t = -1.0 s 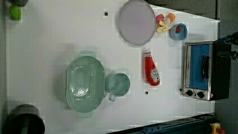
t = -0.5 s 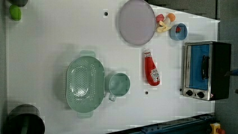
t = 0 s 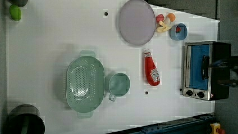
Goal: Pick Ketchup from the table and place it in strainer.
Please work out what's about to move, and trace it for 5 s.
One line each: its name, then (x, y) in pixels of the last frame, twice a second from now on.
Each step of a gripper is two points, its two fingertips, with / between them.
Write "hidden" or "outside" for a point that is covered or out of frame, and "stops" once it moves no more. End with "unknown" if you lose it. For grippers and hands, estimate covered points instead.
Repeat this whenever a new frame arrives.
red ketchup bottle: (151, 69) (151, 69) (151, 69) (153, 69) (155, 67) (158, 66) (174, 68) (191, 69) (173, 73) (137, 74) (107, 83)
robot gripper: (209, 66)/(218, 82) (170, 69)/(183, 75) (163, 68)/(175, 69) (158, 67)/(169, 68) (153, 70)/(163, 70) (149, 72)/(159, 72) (164, 75)/(174, 75) (178, 78)/(190, 79) (160, 83)/(172, 84) (124, 83)/(136, 85) (94, 91)/(105, 92)

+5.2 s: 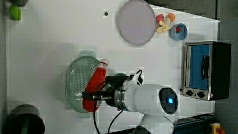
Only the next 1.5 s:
red ketchup bottle: (96, 87) (89, 88) (85, 88) (83, 87)
robot gripper: (82, 95)/(93, 96) (78, 93)/(91, 94) (95, 80)/(111, 85) (124, 67)/(142, 77)

